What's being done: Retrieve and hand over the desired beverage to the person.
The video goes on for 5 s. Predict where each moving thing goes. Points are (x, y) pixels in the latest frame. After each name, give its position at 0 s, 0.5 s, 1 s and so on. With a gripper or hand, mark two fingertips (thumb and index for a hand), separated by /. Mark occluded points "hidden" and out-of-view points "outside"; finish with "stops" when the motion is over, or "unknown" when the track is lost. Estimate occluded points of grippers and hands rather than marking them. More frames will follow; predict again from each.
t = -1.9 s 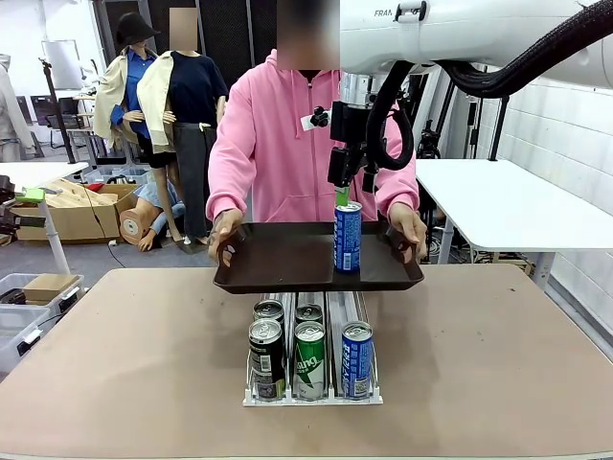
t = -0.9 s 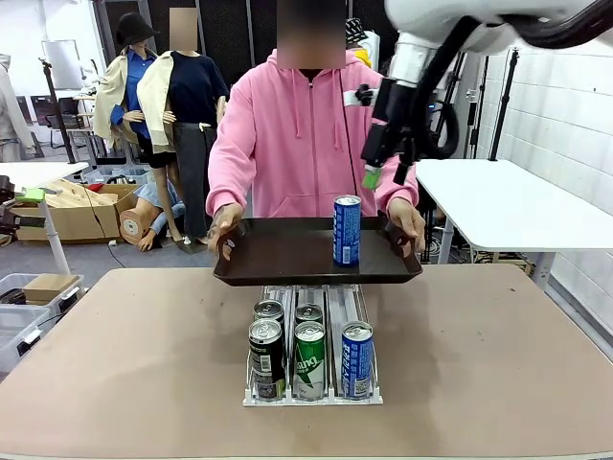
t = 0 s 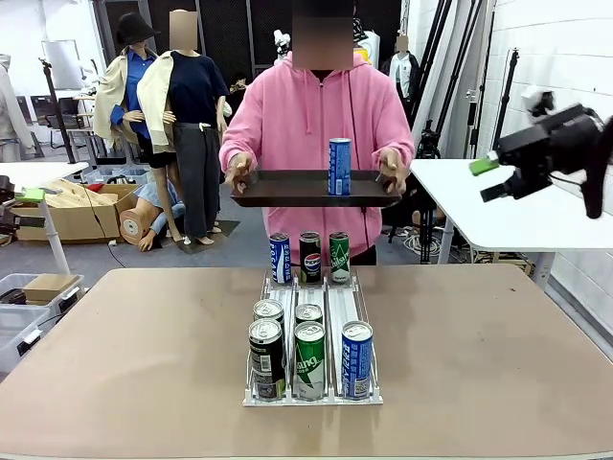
dark brown serving tray: (317, 189) (316, 205) (315, 229) (315, 241) stops
blue Pocari Sweat can: (339, 167) (335, 188) (333, 217) (334, 228) stops
black Pepsi can: (310, 257) (310, 257) (310, 257) (310, 257) (310, 257) (313, 237) (313, 188) (312, 169) stops
hand on the left: (242, 169)/(230, 186) (256, 188)/(244, 207) (265, 213)/(249, 231) (279, 224)/(250, 242) (314, 243)/(290, 261) (320, 227)/(301, 249) (306, 172)/(303, 198) (301, 151)/(303, 177) stops
hand on the right: (393, 167)/(402, 189) (378, 193)/(388, 207) (371, 223)/(380, 231) (370, 236)/(379, 243) stops
robot's right gripper: (483, 198)/(474, 172) (516, 216)/(523, 187) (521, 238)/(533, 207) (525, 245)/(537, 215) stops

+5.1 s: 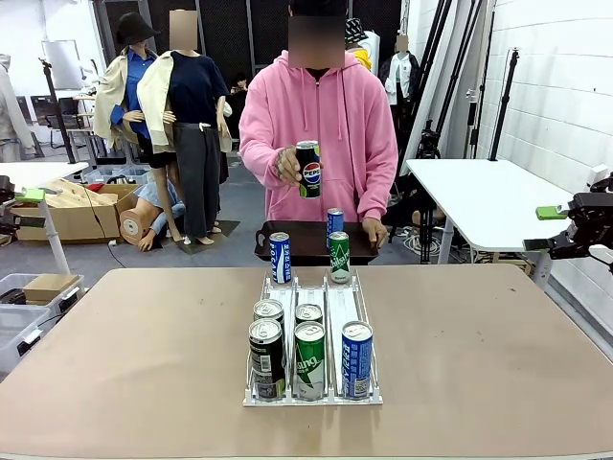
dark brown serving tray: (317, 241) (317, 241) (318, 241) (319, 241) (320, 241) (318, 239) (313, 235) (311, 234) stops
blue Pocari Sweat can: (335, 230) (335, 230) (336, 230) (337, 230) (338, 229) (336, 227) (332, 224) (329, 222) stops
black Pepsi can: (308, 170) (311, 212) (312, 244) (310, 256) stops
hand on the left: (298, 152)/(300, 178) (313, 198)/(300, 223) (322, 232)/(300, 255) (317, 243)/(293, 261) (290, 226)/(268, 241) (274, 223)/(254, 237) (267, 223)/(249, 239) (265, 221)/(246, 238) stops
robot's left gripper: (43, 198)/(45, 222) (43, 198)/(45, 222) (43, 198)/(45, 222) (43, 198)/(45, 222) (44, 198)/(45, 222) (54, 206)/(55, 233) (81, 216)/(78, 244) (123, 234)/(111, 258) (175, 254)/(154, 271) (199, 265)/(176, 280) (195, 261)/(172, 276)

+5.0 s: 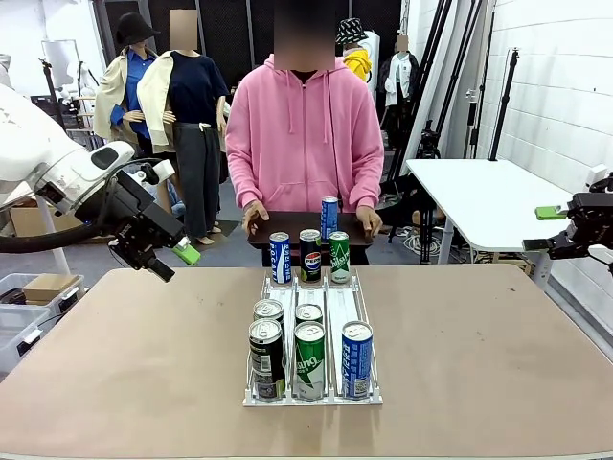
robot's left gripper: (195, 261)/(172, 276) (217, 261)/(191, 276) (256, 296)/(220, 300) (277, 312)/(237, 310) (284, 322)/(241, 314) (286, 331)/(243, 321) (286, 339)/(242, 328) (284, 345)/(240, 334) (284, 351)/(242, 341) (279, 352)/(250, 344) (280, 351)/(251, 344)

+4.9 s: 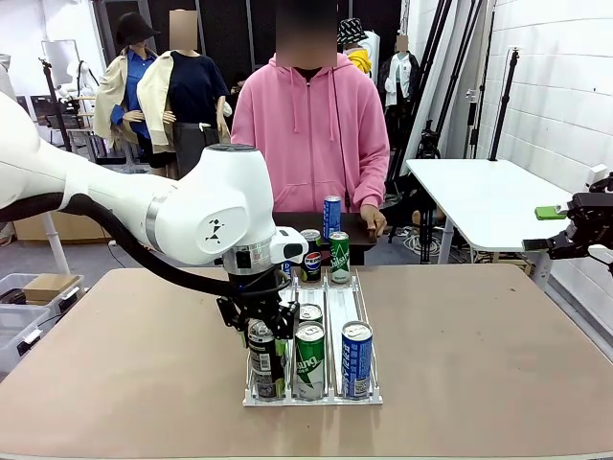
black Pepsi can: (266, 359) (266, 359) (267, 356) (266, 323) (256, 278) (214, 246) (159, 241) (122, 245) (120, 251) stops
black Pepsi can: hidden hidden hidden (270, 337) (268, 353) (267, 358) stops
robot's left gripper: (280, 351)/(251, 344) (280, 352)/(251, 344) (280, 350)/(251, 343) (282, 321)/(252, 313) (275, 269)/(244, 262) (227, 237)/(196, 232) (164, 222)/(133, 217) (130, 238)/(100, 233) stops

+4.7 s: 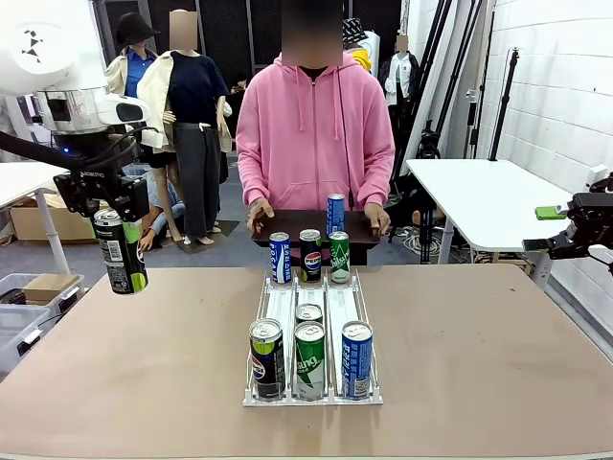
dark brown serving tray: (316, 229) (314, 232) (313, 235) (310, 243) (306, 266) (306, 267) (304, 265) (305, 264) stops
blue Pocari Sweat can: (335, 217) (337, 217) (339, 217) (339, 223) (337, 246) (337, 247) (335, 244) (336, 243) stops
black Pepsi can: (121, 251) (121, 251) (121, 251) (121, 251) (125, 249) (153, 234) (202, 223) (233, 224) (243, 233) (246, 242) (248, 241)
hand on the left: (271, 216)/(251, 233) (260, 214)/(237, 235) (250, 212)/(223, 237) (235, 218)/(210, 245) (208, 246)/(203, 270) stops
hand on the right: (374, 224)/(383, 234) (383, 221)/(393, 236) (392, 218)/(402, 238) (400, 222)/(410, 245) (404, 249)/(413, 265) (403, 250)/(412, 265) (401, 248)/(410, 261) (403, 247)/(412, 261) (407, 249)/(415, 262) stops
robot's left gripper: (132, 240)/(102, 236) (132, 240)/(102, 236) (132, 240)/(102, 236) (132, 240)/(102, 236) (134, 242)/(104, 238) (160, 221)/(131, 218) (214, 212)/(188, 208) (244, 214)/(219, 209) (254, 224)/(230, 218) (257, 233)/(234, 228) (258, 231)/(235, 226)

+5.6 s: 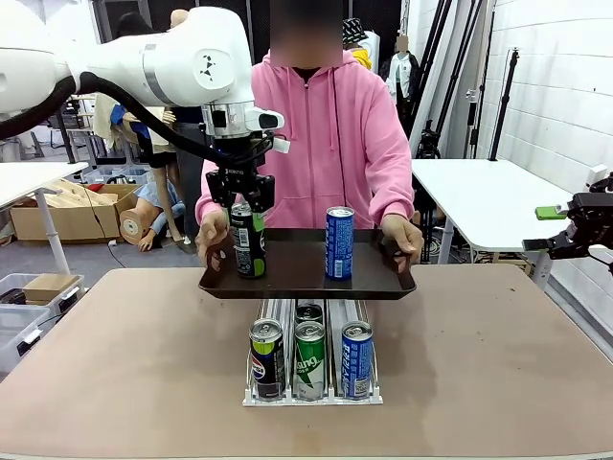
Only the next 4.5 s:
dark brown serving tray: (307, 264) (309, 264) (310, 263) (311, 262) (311, 262) (312, 262) (316, 249) (338, 215) (372, 178) (408, 165)
blue Pocari Sweat can: (339, 242) (339, 244) (340, 243) (342, 241) (342, 242) (342, 242) (346, 230) (366, 195) (398, 157) (429, 147)
black Pepsi can: (248, 241) (250, 242) (253, 242) (254, 240) (255, 240) (256, 239) (261, 225) (291, 192) (342, 158) (402, 150)
hand on the left: (207, 241)/(203, 265) (209, 241)/(205, 267) (212, 240)/(207, 267) (213, 238)/(208, 264) (214, 238)/(209, 264) (215, 239)/(210, 264) (223, 225)/(216, 251) (257, 191)/(250, 220) (312, 156)/(307, 187) (381, 151)/(375, 176)
hand on the right: (408, 248)/(417, 263) (408, 248)/(417, 263) (409, 247)/(417, 261) (411, 246)/(419, 260) (411, 247)/(419, 260) (411, 247)/(420, 261) (412, 235)/(421, 249) (418, 201)/(426, 213) (423, 161)/(430, 172) (418, 142)/(424, 150)
robot's left gripper: (258, 229)/(234, 224) (265, 208)/(230, 201) (264, 204)/(229, 196) (264, 204)/(229, 197) (264, 204)/(229, 197) (264, 203)/(229, 195) (229, 150)/(192, 160) (133, 146)/(113, 180) (91, 170)/(92, 209) (79, 188)/(86, 227)

